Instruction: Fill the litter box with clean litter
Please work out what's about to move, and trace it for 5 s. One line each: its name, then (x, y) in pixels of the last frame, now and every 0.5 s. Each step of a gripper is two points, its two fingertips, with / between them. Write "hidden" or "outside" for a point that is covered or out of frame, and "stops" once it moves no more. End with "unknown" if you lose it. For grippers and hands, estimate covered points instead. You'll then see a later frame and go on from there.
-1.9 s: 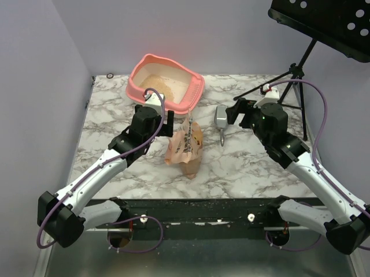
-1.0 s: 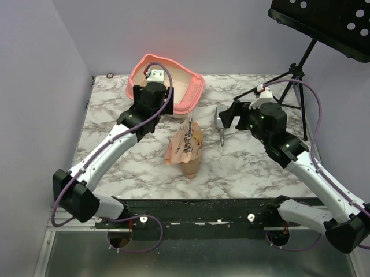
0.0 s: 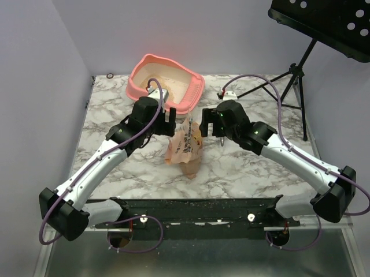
orange cat litter bag: (185, 148) (185, 148) (185, 149) (184, 151) (185, 155) (183, 152) (184, 147) (182, 144) stops
slim bag clip: (190, 123) (190, 123) hidden hidden (205, 142) (193, 141) (192, 143) (189, 140) (190, 138) (203, 135) (237, 134)
robot's left gripper: (157, 121)/(175, 125) (177, 139)/(193, 146) (184, 141)/(192, 144) (185, 143)/(185, 143) (182, 144)/(182, 144) (177, 135)/(177, 135) (174, 111)/(179, 132) (154, 111)/(172, 121) (148, 125)/(166, 131) stops
robot's right gripper: (201, 126)/(221, 124) (219, 124)/(239, 125) (219, 131)/(238, 131) (221, 133)/(241, 133) (221, 131)/(241, 129) (213, 142)/(228, 133) (203, 146)/(217, 134) (191, 152)/(202, 139) (191, 151)/(200, 142) (201, 139)/(201, 139) (239, 125)/(239, 125)

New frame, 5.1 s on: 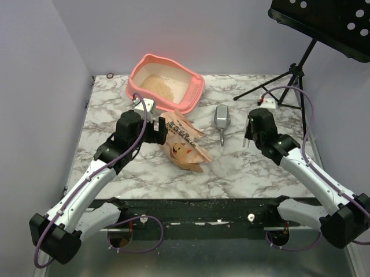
slim bag clip: (247, 134) hidden (251, 145) (248, 143) stops
robot's left gripper: (149, 124)/(168, 130) (149, 125)/(168, 130) (150, 125)/(169, 130) (150, 111)/(170, 117) (168, 95)/(180, 111) (179, 96)/(184, 114) (169, 92)/(180, 103) (169, 113)/(182, 117) (170, 113)/(183, 117) (180, 120)/(181, 121) (181, 122)/(181, 122)
robot's right gripper: (250, 127)/(250, 127) (256, 142)/(256, 142) (253, 137)/(258, 141) (248, 125)/(258, 132) (240, 127)/(251, 132) (240, 134)/(252, 138) (239, 136)/(250, 139) (239, 136)/(250, 140) (238, 136)/(249, 140) (237, 136)/(248, 139) (220, 123)/(230, 120)

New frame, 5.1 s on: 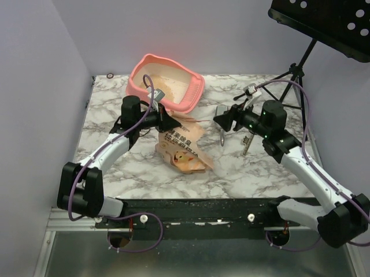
orange cat litter bag: (183, 144) (185, 146) (184, 147) (181, 142) (176, 134) (171, 137) (172, 135) (171, 136) (171, 137) (172, 140) (175, 146)
robot's left gripper: (181, 123)/(181, 123) (182, 125)/(182, 125) (181, 126)/(181, 126) (150, 98)/(167, 110) (130, 112)/(151, 119) (134, 114)/(154, 124) (155, 105)/(169, 125) (154, 99)/(164, 119) (156, 106)/(165, 125) (165, 131)/(165, 131) (157, 141)/(157, 141)
robot's right gripper: (214, 118)/(223, 113) (195, 121)/(199, 108) (183, 136)/(183, 133) (178, 127)/(178, 127) (163, 124)/(163, 124) (164, 132)/(168, 120) (198, 141)/(207, 125) (202, 163)/(210, 149) (200, 163)/(207, 149) (196, 148)/(207, 138) (191, 121)/(193, 119)

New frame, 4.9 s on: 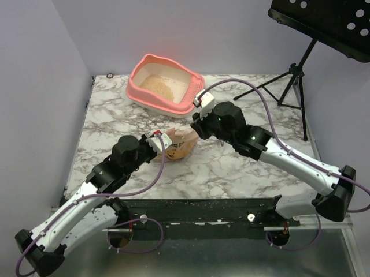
orange cat litter bag: (175, 145) (174, 150) (172, 150) (174, 150) (173, 150) (173, 151) (172, 147) (166, 144) stops
robot's left gripper: (158, 140)/(158, 140) (153, 145)/(153, 145) (154, 144)/(154, 144) (154, 144)/(154, 144) (154, 144)/(154, 144) (155, 145)/(155, 145) (160, 131)/(160, 131) (157, 123)/(157, 123) (154, 128)/(154, 128) (153, 119)/(161, 128) (137, 110)/(151, 118)
robot's right gripper: (192, 124)/(195, 121) (183, 135)/(183, 135) (178, 143)/(178, 143) (172, 141)/(172, 141) (174, 152)/(174, 152) (175, 155)/(177, 149) (170, 146)/(178, 135) (172, 147)/(182, 137) (171, 148)/(181, 138) (198, 111)/(215, 106) (215, 125)/(231, 125)

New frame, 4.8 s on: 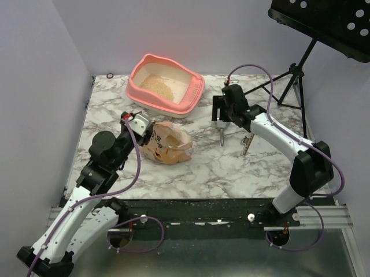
metal scoop: (222, 122) (220, 122) (218, 122) (217, 115) (210, 118) (199, 125) (195, 132) (195, 137) (193, 138) (188, 145) (176, 166)
robot's left gripper: (143, 112)/(155, 121) (136, 115)/(149, 121) (145, 118)/(148, 120) (152, 121)/(152, 121) (160, 109)/(168, 114) (172, 121)/(179, 127) (172, 123)/(180, 129) (172, 121)/(180, 127) (177, 126)/(179, 127) (179, 129)/(180, 130) (164, 122)/(164, 122)
robot's right gripper: (214, 115)/(230, 115) (214, 134)/(228, 134) (217, 137)/(222, 138) (223, 137)/(224, 137) (218, 138)/(219, 138) (217, 147)/(218, 146) (218, 151)/(219, 150) (219, 156)/(220, 155) (216, 156)/(217, 154) (215, 161)/(220, 152) (200, 134)/(213, 121)

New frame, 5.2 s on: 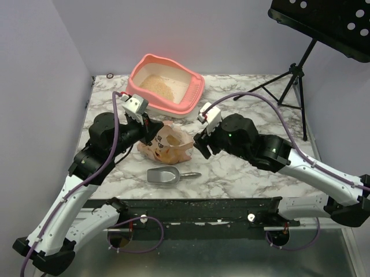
metal scoop: (170, 175) (168, 174) (168, 174) (168, 174) (168, 174) (167, 174) (166, 174) (180, 157) (191, 143) (191, 140) (186, 143)
robot's left gripper: (164, 123)/(164, 123) (154, 123)/(162, 127) (149, 128)/(158, 133) (152, 134)/(161, 139) (153, 135)/(162, 140) (153, 135)/(162, 140) (153, 135)/(162, 139) (147, 120)/(158, 124) (155, 126)/(165, 131) (164, 133)/(174, 137) (168, 134)/(174, 137)
robot's right gripper: (194, 144)/(205, 130) (192, 176)/(197, 161) (190, 182)/(192, 165) (183, 178)/(183, 161) (185, 180)/(185, 165) (189, 176)/(188, 174) (192, 177)/(192, 174) (208, 162)/(208, 158) (219, 150)/(220, 147) (217, 147)/(218, 143) (210, 148)/(211, 144)

